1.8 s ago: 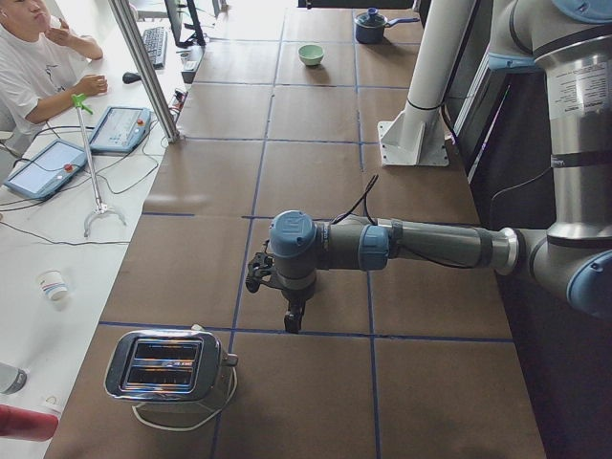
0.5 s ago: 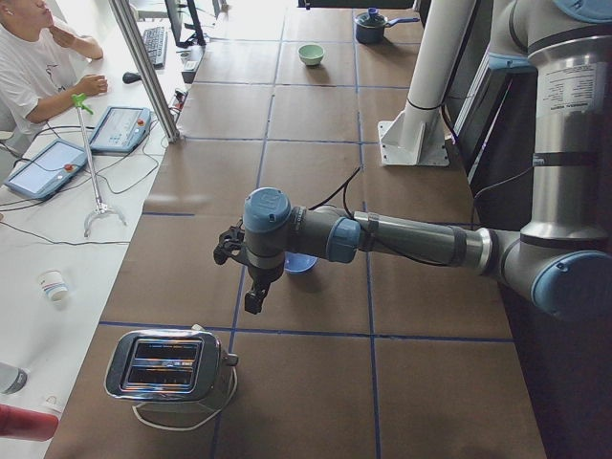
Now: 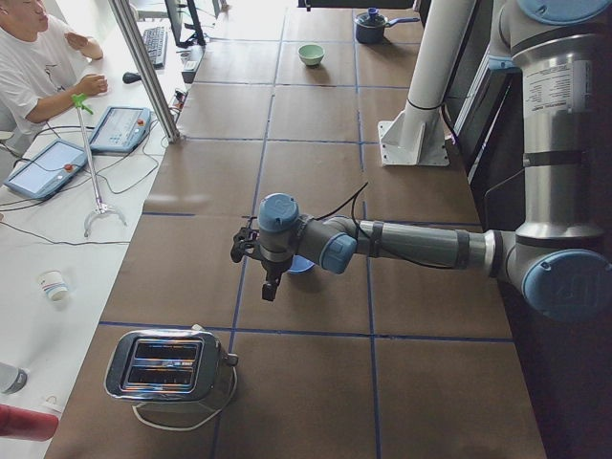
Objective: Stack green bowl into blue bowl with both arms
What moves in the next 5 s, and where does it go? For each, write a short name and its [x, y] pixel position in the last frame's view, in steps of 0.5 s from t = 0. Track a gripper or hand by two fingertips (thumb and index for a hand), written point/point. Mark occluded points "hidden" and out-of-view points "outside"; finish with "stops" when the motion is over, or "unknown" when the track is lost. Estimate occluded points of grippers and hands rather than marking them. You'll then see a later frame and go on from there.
blue bowl: [295, 260] [295, 260] [295, 260] [296, 249] [297, 203] [299, 157] [300, 135] stops
hand on the left: [73, 33]/[64, 35] [71, 34]/[62, 36] [69, 35]/[60, 36] [65, 36]/[56, 38] [52, 37]/[48, 43] [39, 39]/[39, 49] [31, 34]/[29, 47] [28, 25]/[16, 38] [25, 18]/[6, 31] [22, 18]/[5, 31] [19, 17]/[3, 31]
robot's left gripper: [272, 297]/[281, 268] [291, 284]/[293, 258] [297, 281]/[298, 266] [297, 269]/[297, 268] [282, 223]/[282, 222] [291, 157]/[291, 156] [307, 145]/[306, 144] [306, 146]/[306, 145] [301, 152]/[300, 140] [268, 200]/[276, 181] [260, 296]/[273, 267]
robot's right gripper: [311, 16]/[309, 9] [311, 16]/[309, 9] [311, 16]/[310, 9] [311, 16]/[310, 9] [311, 16]/[310, 9] [310, 16]/[308, 9] [308, 16]/[306, 9] [308, 16]/[306, 9] [307, 16]/[305, 9] [301, 26]/[302, 19] [308, 33]/[310, 26]

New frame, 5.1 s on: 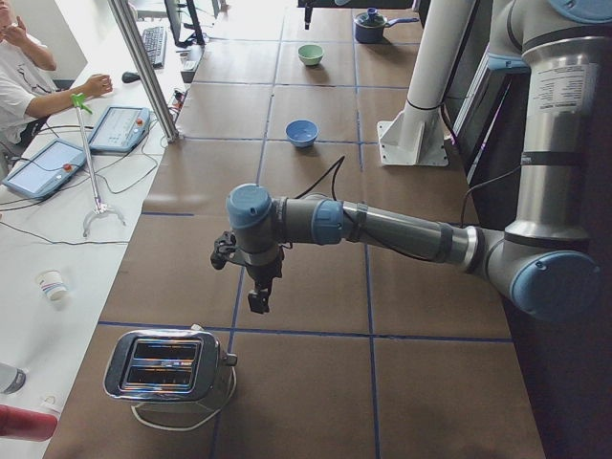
green bowl: [311, 54] [311, 54] [310, 55] [303, 57] [296, 60] [296, 77] [299, 102] [302, 125] stops
hand on the left: [18, 17]/[3, 31] [18, 18]/[4, 29] [18, 18]/[5, 27] [16, 17]/[4, 26] [15, 17]/[4, 26] [15, 17]/[3, 26] [15, 19]/[1, 27] [15, 22]/[0, 28] [15, 25]/[4, 32] [14, 29]/[7, 35] [23, 35]/[22, 40]
robot's left gripper: [266, 309]/[279, 278] [283, 331]/[293, 297] [283, 329]/[292, 295] [282, 329]/[291, 294] [281, 328]/[291, 294] [281, 327]/[290, 293] [280, 325]/[289, 291] [280, 325]/[288, 291] [280, 324]/[288, 290] [280, 326]/[289, 292] [286, 337]/[294, 302]
robot's right gripper: [310, 33]/[311, 27] [313, 42]/[315, 35] [315, 55]/[316, 48] [316, 57]/[317, 54] [307, 58]/[308, 57] [297, 79]/[297, 78] [308, 108]/[308, 108] [313, 120]/[313, 120] [311, 123]/[313, 122] [299, 112]/[307, 105] [276, 67]/[281, 58]

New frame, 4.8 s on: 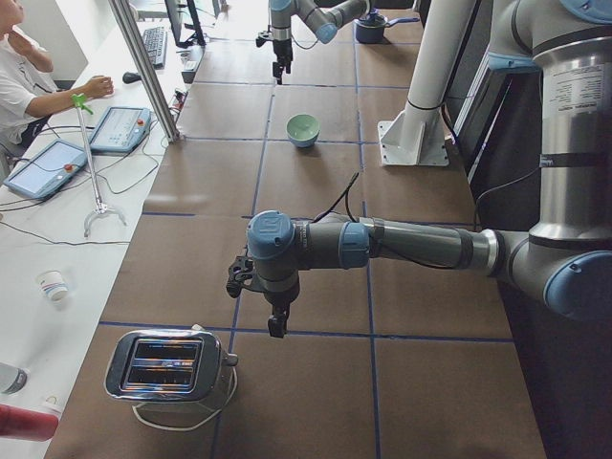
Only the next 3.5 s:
hand on the left: [13, 32]/[9, 37] [37, 40]/[43, 43] [51, 45]/[65, 48] [47, 42]/[59, 47] [36, 29]/[35, 38] [25, 17]/[12, 29] [21, 16]/[6, 27] [19, 17]/[6, 27]
robot's left gripper: [283, 332]/[291, 297] [291, 342]/[297, 307] [291, 339]/[298, 304] stops
robot's right gripper: [283, 86]/[291, 77] [279, 43]/[280, 33] [306, 17]/[304, 8] [323, 13]/[322, 5] stops

